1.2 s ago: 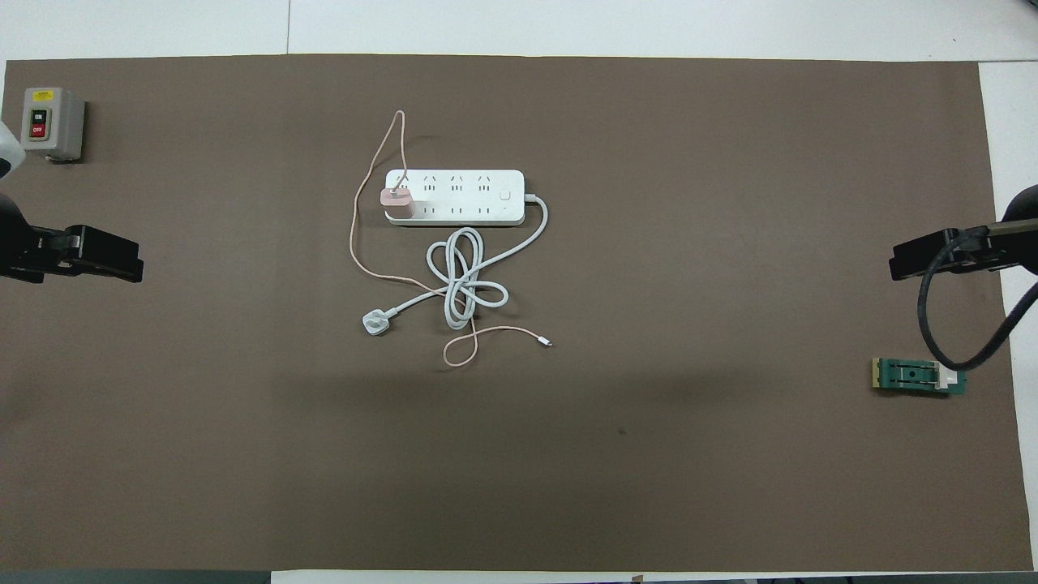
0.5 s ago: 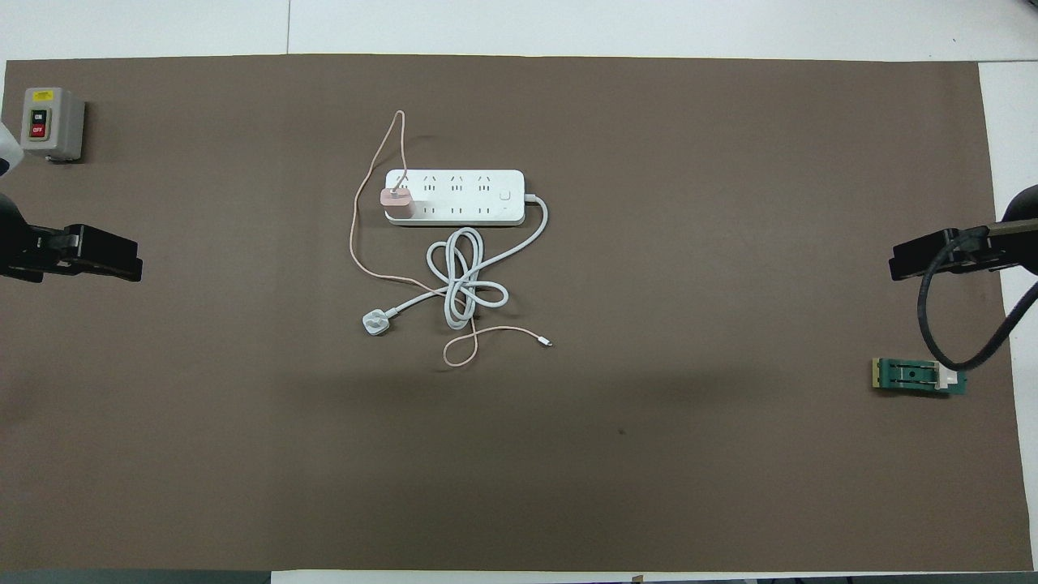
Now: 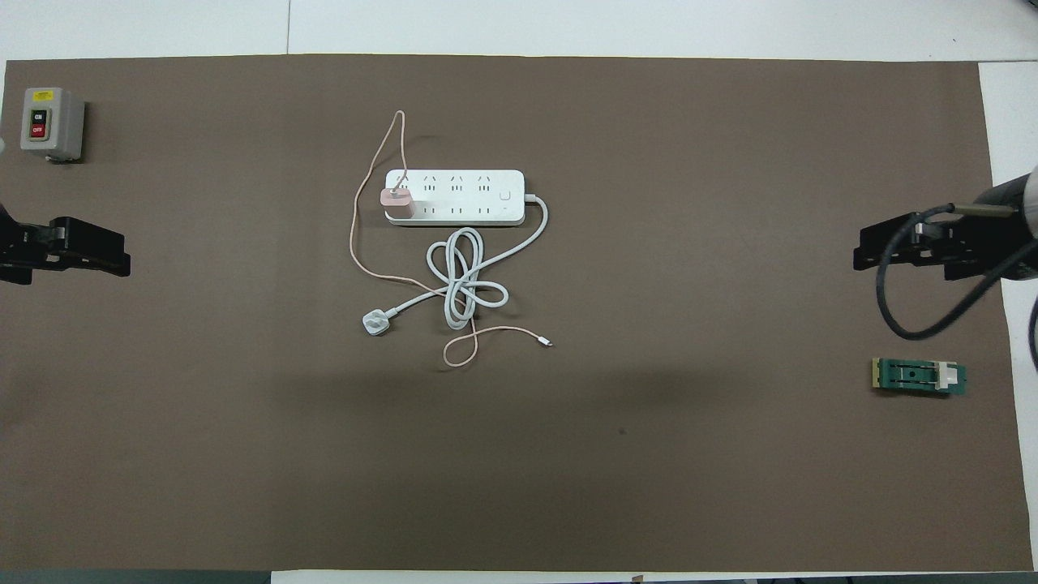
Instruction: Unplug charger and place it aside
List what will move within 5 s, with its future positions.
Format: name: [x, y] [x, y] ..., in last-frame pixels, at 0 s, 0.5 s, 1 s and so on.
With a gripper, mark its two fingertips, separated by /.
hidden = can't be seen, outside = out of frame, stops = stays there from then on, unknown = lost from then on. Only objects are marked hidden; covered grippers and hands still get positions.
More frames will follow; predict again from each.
pink charger: [396, 201] [396, 201] [396, 201] [396, 201] [396, 201] [396, 201] [396, 201] [396, 201] [396, 202] [354, 191] [139, 196]
robot's left gripper: [119, 262]/[27, 273] [162, 210]/[92, 263] [280, 179]/[248, 242] [348, 147]/[340, 206] [374, 140]/[375, 198] [391, 166]/[390, 222] [397, 174]/[395, 225] [394, 198]/[393, 216] [393, 197]/[392, 214] [347, 173]/[345, 192] [140, 186]/[128, 204]
robot's right gripper: [935, 271]/[851, 259] [710, 276]/[662, 222] [567, 247]/[550, 183] [505, 230]/[497, 173] [491, 216]/[485, 163] [490, 222]/[483, 170] [487, 224]/[480, 172] stops

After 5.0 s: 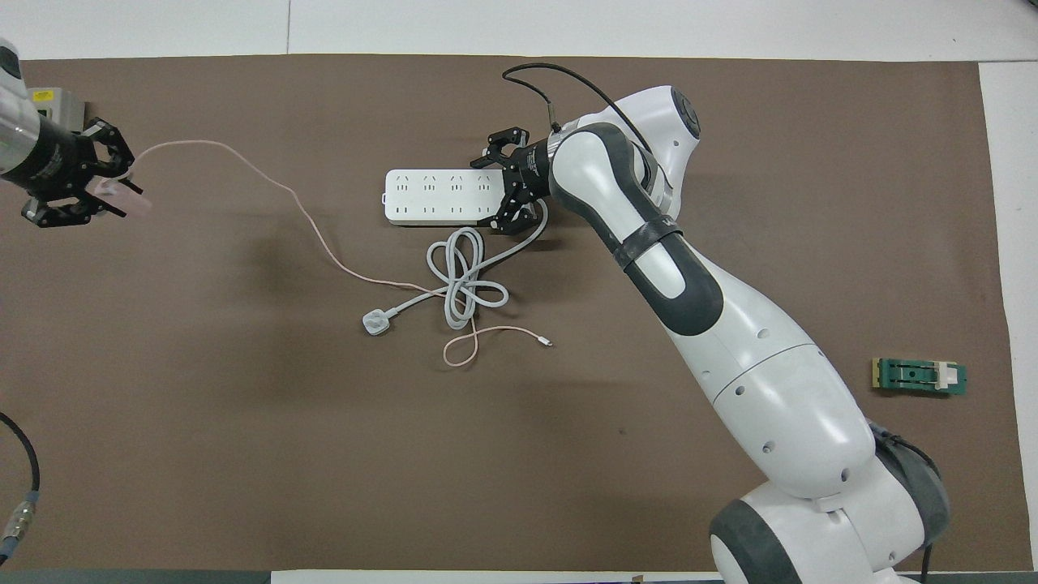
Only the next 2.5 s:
pink charger: [123, 196] [107, 240] [147, 255] [172, 264] stops
robot's left gripper: [131, 191]/[118, 209] [123, 234]/[107, 248] [124, 197]/[69, 238] [99, 198]/[26, 228] [103, 250]/[18, 266] [123, 264]/[37, 270]
robot's right gripper: [479, 221]/[473, 168] [530, 187]/[522, 127] [730, 185]/[680, 135] [926, 152]/[850, 156] [1021, 183]/[931, 196] [1025, 238]/[937, 247]

